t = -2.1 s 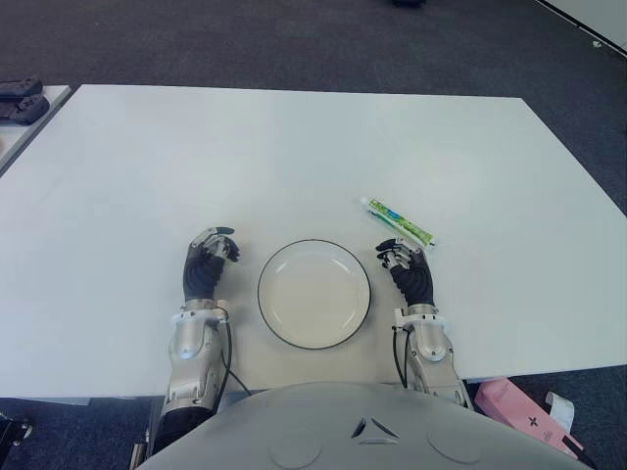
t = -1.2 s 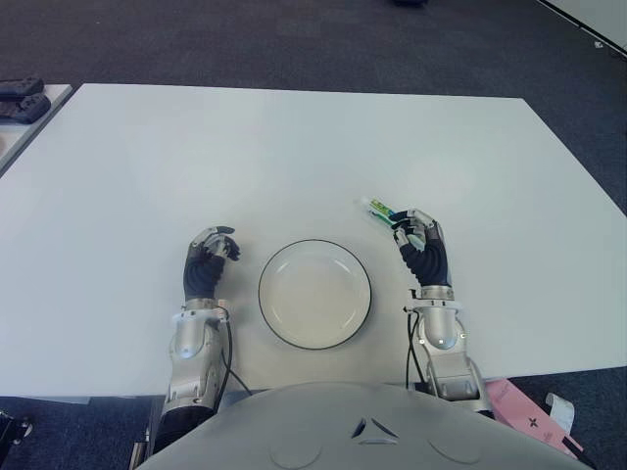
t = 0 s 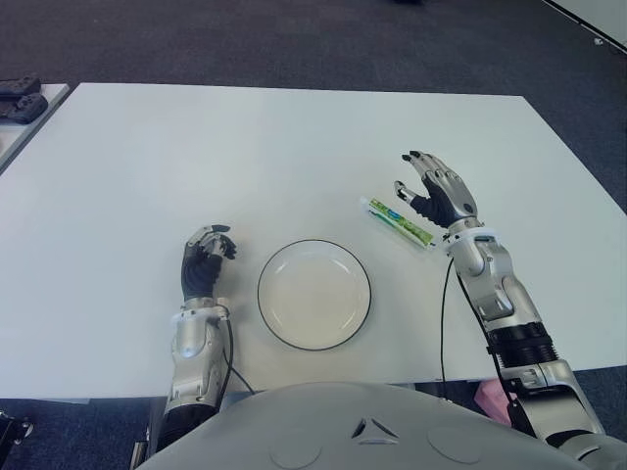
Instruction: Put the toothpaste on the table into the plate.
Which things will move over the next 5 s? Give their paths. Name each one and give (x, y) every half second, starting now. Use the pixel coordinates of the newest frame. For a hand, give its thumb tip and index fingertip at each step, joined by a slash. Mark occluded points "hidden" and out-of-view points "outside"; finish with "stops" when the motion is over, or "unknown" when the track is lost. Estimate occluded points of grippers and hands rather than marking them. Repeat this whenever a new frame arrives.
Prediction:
green toothpaste tube: (400, 222) (400, 222) (400, 222) (400, 222) (399, 222) (401, 221) (417, 212) (424, 216) (424, 220) (422, 221) (418, 226)
right robot hand: (397, 181)/(402, 157) (378, 197)/(385, 174) (371, 213)/(376, 191) (374, 220)/(375, 198) (374, 220)/(375, 199) (377, 217)/(377, 198) (392, 206)/(388, 196) (398, 208)/(392, 204) (401, 207)/(394, 203) (400, 209)/(394, 202) (393, 214)/(392, 201)

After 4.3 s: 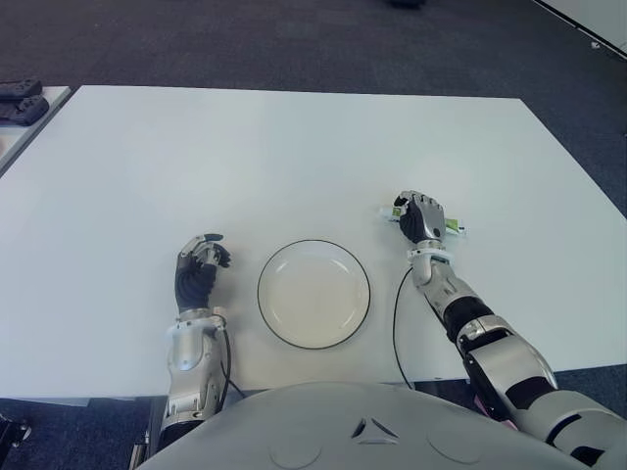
green toothpaste tube: (424, 219) (420, 224) (415, 228) (410, 233) (408, 235) (410, 237) (417, 238) (425, 239) (426, 238) stops
right robot hand: (403, 207)/(395, 203) (396, 212)/(393, 201) (390, 217)/(391, 200) (383, 222)/(389, 199) (380, 223)/(390, 203) (383, 226)/(393, 207) (394, 232)/(400, 211) (406, 238)/(407, 215) (407, 238)/(407, 214) (400, 234)/(403, 210) (396, 229)/(402, 207)

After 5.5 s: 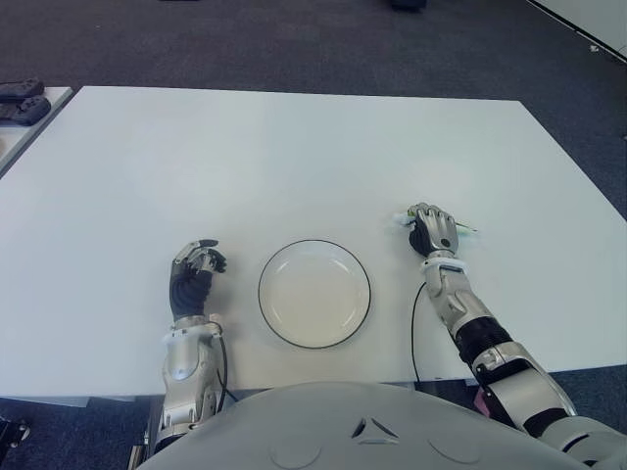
green toothpaste tube: (436, 225) (438, 222) (435, 221) (427, 222) (410, 221) (390, 218) (374, 226) (358, 243) (351, 266) (342, 291) (326, 289)
right robot hand: (412, 222)/(409, 211) (414, 219)/(410, 209) (414, 217)/(410, 205) (409, 217)/(403, 205) (397, 214)/(386, 200) (381, 211)/(362, 198) (366, 220)/(342, 211) (351, 239)/(326, 236) (346, 258)/(326, 258) (342, 269)/(324, 259) (333, 286)/(312, 244)

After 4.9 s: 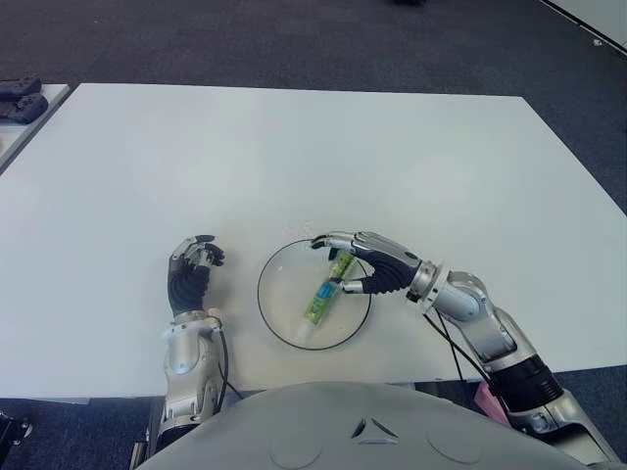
right robot hand: (332, 282)/(312, 245) (335, 304)/(312, 239) (342, 288)/(328, 216) (355, 264)/(342, 219) (368, 240)/(355, 221) (379, 231)/(367, 227) (385, 235)/(373, 231) (391, 233)/(378, 230) (395, 231)/(381, 228) (398, 226)/(383, 222) (399, 222)/(385, 218)

